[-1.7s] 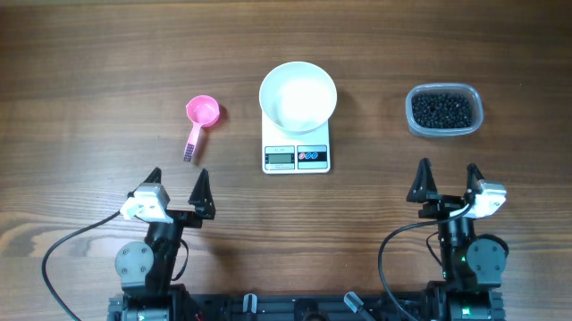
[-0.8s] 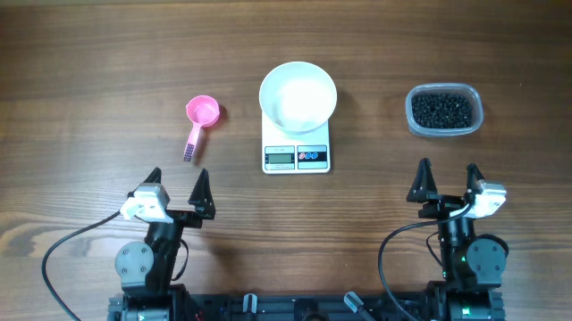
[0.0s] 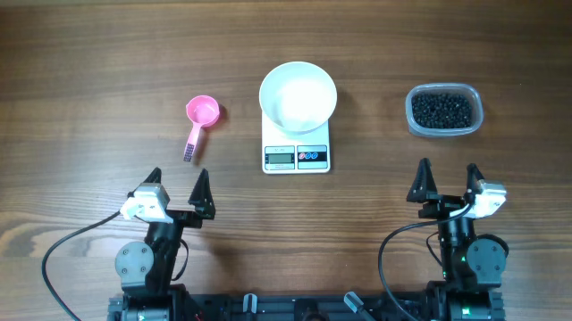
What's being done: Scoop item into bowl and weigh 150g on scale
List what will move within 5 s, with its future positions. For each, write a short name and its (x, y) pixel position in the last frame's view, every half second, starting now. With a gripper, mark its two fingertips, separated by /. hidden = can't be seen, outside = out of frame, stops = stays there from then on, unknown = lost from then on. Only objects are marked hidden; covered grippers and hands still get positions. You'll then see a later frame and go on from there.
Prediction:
robot's left gripper: (159, 170)/(203, 171) (159, 170)/(203, 171) (159, 170)/(203, 171) (159, 170)/(203, 171) (157, 169)/(201, 171) (147, 158)/(193, 156) (166, 153)/(205, 148) (207, 163)/(237, 173) (220, 173)/(245, 185) (205, 177)/(222, 155) (210, 179)/(222, 147)

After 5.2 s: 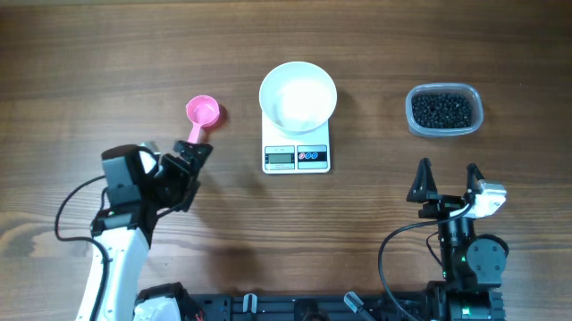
robot's left gripper: (197, 181)/(209, 148) (185, 176)/(194, 151) (182, 183)/(189, 159) (184, 187)/(190, 161) (184, 190)/(190, 163) (184, 190)/(190, 163) (184, 190)/(190, 163) (184, 190)/(190, 163) (180, 187)/(187, 160) (176, 178)/(183, 150) (178, 170)/(183, 144)

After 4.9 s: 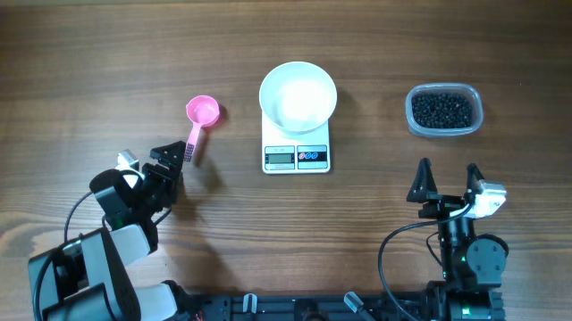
robot's left gripper: (178, 171)/(184, 145) (178, 169)/(182, 143) (176, 168)/(180, 142) (179, 165)/(184, 138) (179, 165)/(184, 138) (179, 166)/(184, 138) (185, 166)/(190, 142) (185, 166)/(189, 145) (190, 160)/(195, 138) (192, 157)/(197, 137) (189, 155)/(195, 136)

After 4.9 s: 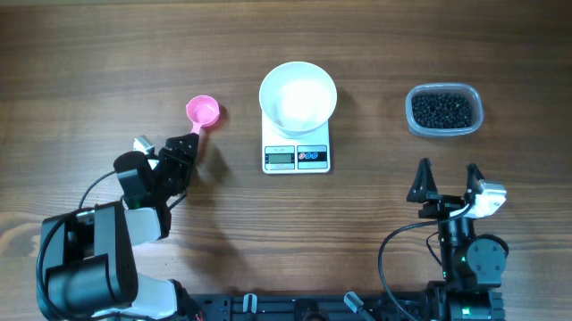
robot's left gripper: (190, 156)/(195, 136) (189, 152)/(194, 134) (189, 151)/(193, 134) (189, 151)/(193, 132) (180, 150)/(183, 124) (158, 129)/(168, 102) (137, 75)/(173, 55) (164, 98)/(199, 81) (178, 99)/(207, 88) (180, 113)/(205, 103) (177, 113)/(197, 104)

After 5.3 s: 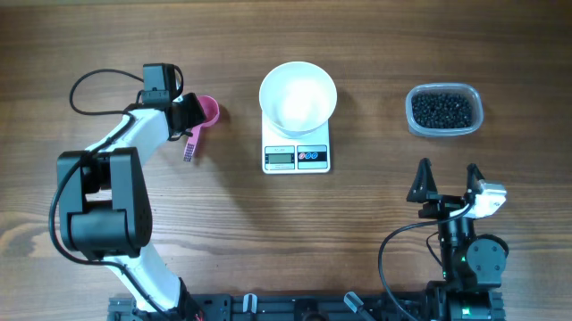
pink measuring scoop: (200, 121) (199, 125) (184, 130) (187, 140) (192, 162) (213, 162) (224, 157) (231, 158) (237, 158) (242, 157) (247, 155)
robot's left gripper: (189, 115)/(196, 112) (190, 129)/(190, 129) (172, 133)/(172, 133) (181, 153)/(181, 152) (187, 174)/(187, 174) (205, 172)/(205, 172) (218, 169)/(218, 169) (229, 172)/(229, 171) (229, 172)/(229, 171) (250, 164)/(250, 164) (246, 164)/(246, 163)
robot's right gripper: (424, 160)/(469, 164) (423, 160)/(469, 164) (424, 160)/(469, 164) (421, 160)/(462, 164) (380, 185)/(377, 190) (368, 198)/(369, 197) (361, 182)/(363, 185) (351, 184)/(345, 209) (352, 187)/(344, 202) (319, 196)/(322, 190) (300, 203)/(316, 197)

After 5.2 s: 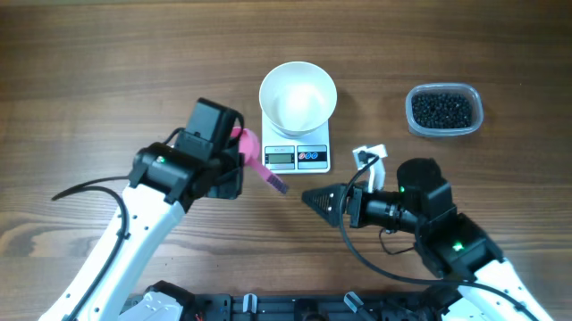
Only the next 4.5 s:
pink measuring scoop: (249, 154) (237, 155) (237, 157) (246, 161) stops
robot's left gripper: (239, 166)/(239, 165) (223, 170)/(223, 170) (234, 174)/(234, 173) (244, 178)/(244, 177) (245, 179)/(245, 178) (245, 179)/(245, 178) (245, 179)/(245, 179) (244, 180)/(244, 180) (244, 181)/(244, 179) (243, 203)/(244, 158)
robot's right gripper: (304, 196)/(328, 193) (298, 181)/(323, 172) (255, 196)/(277, 179) (253, 188)/(272, 180) (258, 185)/(268, 181) (261, 183)/(266, 181) stops

